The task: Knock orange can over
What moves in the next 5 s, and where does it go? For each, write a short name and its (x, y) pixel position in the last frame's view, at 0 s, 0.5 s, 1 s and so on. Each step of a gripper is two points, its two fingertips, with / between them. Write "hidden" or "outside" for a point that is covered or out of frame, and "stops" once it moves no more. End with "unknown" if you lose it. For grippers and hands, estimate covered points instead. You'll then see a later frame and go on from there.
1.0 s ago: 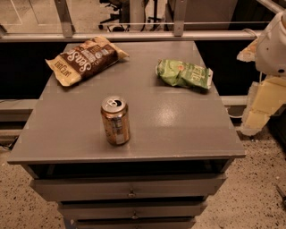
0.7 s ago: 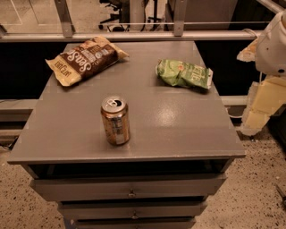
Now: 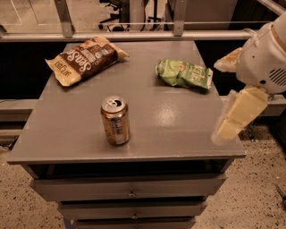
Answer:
orange can: (116, 121) (116, 121) (116, 121) (116, 121) (116, 121) (116, 121) (116, 121) (114, 115) (115, 104) (114, 98) (114, 96)
robot gripper: (218, 141)/(215, 66) (182, 151)/(190, 71) (155, 158)/(169, 77) (146, 158)/(163, 79) (130, 156)/(151, 84) (111, 154)/(138, 92) (101, 151)/(131, 93) (93, 133)/(126, 80) (87, 115)/(120, 66) (87, 106)/(119, 58) (105, 109)/(135, 60)

